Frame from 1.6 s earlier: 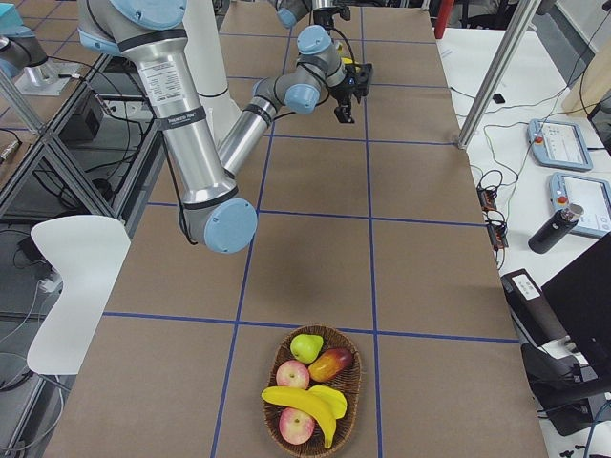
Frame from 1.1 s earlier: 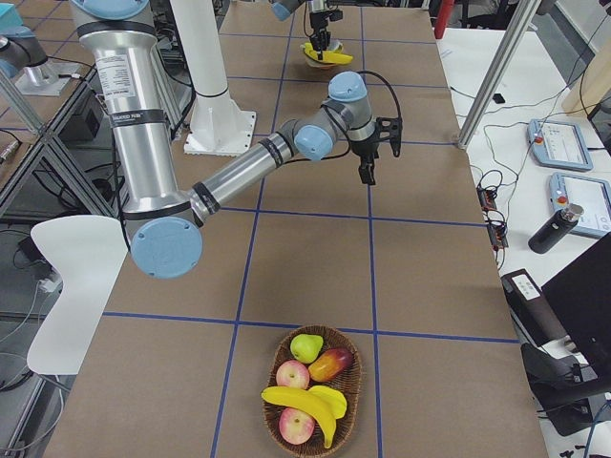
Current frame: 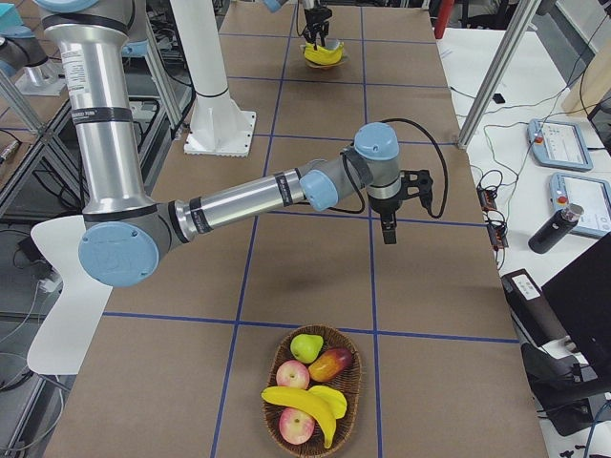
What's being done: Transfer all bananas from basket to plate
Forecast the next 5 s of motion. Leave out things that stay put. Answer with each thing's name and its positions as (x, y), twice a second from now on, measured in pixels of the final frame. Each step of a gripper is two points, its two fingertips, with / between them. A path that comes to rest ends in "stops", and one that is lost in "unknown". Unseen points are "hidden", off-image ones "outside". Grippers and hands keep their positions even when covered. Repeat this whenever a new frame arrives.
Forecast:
yellow banana: (306, 406) (306, 406) (306, 406) (306, 406) (306, 406) (306, 406) (305, 407) (304, 408) (306, 406) (336, 375) (366, 344)
robot's left gripper: (323, 49)/(315, 53) (327, 42)/(313, 47) (336, 41)/(322, 44) (338, 41)/(324, 44) stops
robot's right gripper: (390, 219)/(393, 248) (388, 260)/(394, 293) (359, 324)/(365, 362) (321, 372)/(318, 413) (312, 396)/(304, 438) (316, 392)/(307, 430) (308, 398)/(299, 434) (306, 400)/(299, 429) (316, 399)/(312, 416) (327, 390)/(324, 406) (367, 364)/(363, 380)

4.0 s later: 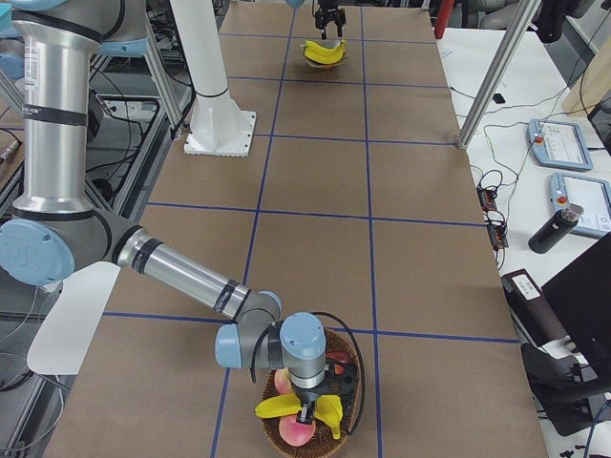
yellow banana: (304, 408) (334, 377) (364, 346) (385, 304) (383, 230) (380, 156) (369, 124) (355, 101) (343, 86) (339, 80) (340, 79)
robot's left gripper: (339, 40)/(324, 43) (339, 41)/(324, 43) (341, 42)/(327, 44) (342, 51)/(329, 52) (336, 77)/(326, 77) (333, 85)/(324, 83) (332, 83)/(325, 78) (331, 81)/(325, 75) (329, 81)/(322, 75) stops
robot's right gripper: (315, 399)/(312, 416) (326, 390)/(323, 407) (364, 367)/(360, 383) (402, 302)/(397, 316) (407, 217)/(400, 228) (395, 150)/(387, 160) (376, 104)/(370, 114) (359, 85)/(354, 96) (352, 75)/(347, 86) (350, 71)/(345, 82) (352, 63)/(345, 84)

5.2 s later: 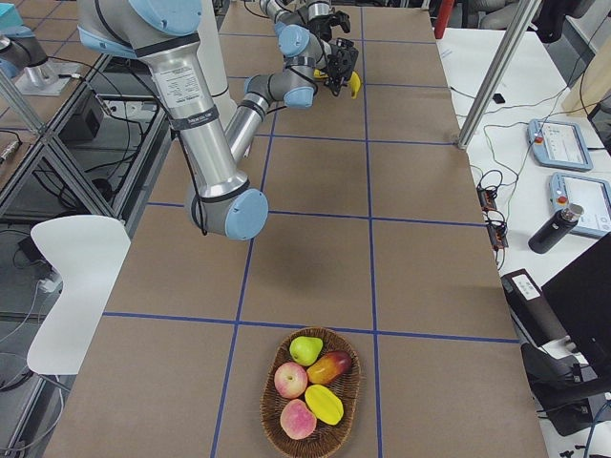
yellow banana: (340, 79) (339, 67) (339, 55) (338, 46) (334, 44) (328, 44) stops
robot's left gripper: (326, 81)/(323, 78) (326, 75)/(323, 73) (332, 57)/(328, 56) (333, 45)/(326, 45) (330, 42)/(322, 42) (329, 44)/(321, 43) (326, 48)/(319, 47) (330, 47)/(315, 44) (342, 34)/(326, 31) (354, 20)/(341, 20) (361, 18)/(350, 21)
robot's right gripper: (354, 59)/(345, 85) (368, 91)/(359, 117) (380, 144)/(372, 169) (383, 202)/(378, 230) (376, 262)/(375, 296) (365, 298)/(368, 334) (359, 305)/(362, 343) (359, 305)/(362, 343) (358, 306)/(361, 345) (346, 319)/(347, 358) (333, 335)/(334, 375)

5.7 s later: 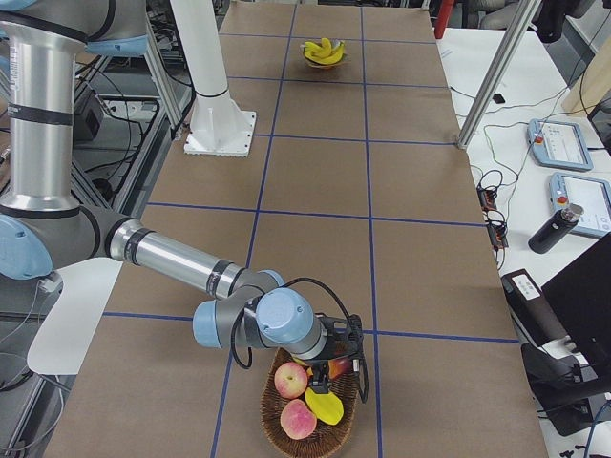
robot's left gripper: outside/(359, 6) outside/(349, 3) outside/(343, 3) outside outside outside outside stops
robot's right gripper: (328, 340)/(328, 381) (327, 340)/(327, 381) (327, 341)/(327, 381) (327, 339)/(326, 377) (331, 331)/(329, 368) (332, 306)/(329, 342) (334, 298)/(332, 334) (337, 292)/(337, 328) stops

